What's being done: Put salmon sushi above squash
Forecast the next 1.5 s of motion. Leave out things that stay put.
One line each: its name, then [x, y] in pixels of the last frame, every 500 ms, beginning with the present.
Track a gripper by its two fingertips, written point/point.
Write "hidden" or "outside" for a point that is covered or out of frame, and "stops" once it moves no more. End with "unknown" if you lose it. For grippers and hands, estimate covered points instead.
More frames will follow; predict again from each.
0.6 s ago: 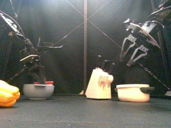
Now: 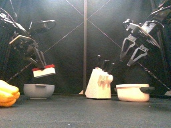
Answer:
red and white salmon sushi: [44, 71] [30, 77] [26, 86] [27, 94]
left gripper: [43, 69]/[46, 67] [28, 73]/[33, 71] [23, 81]/[30, 80] [23, 87]/[32, 87]

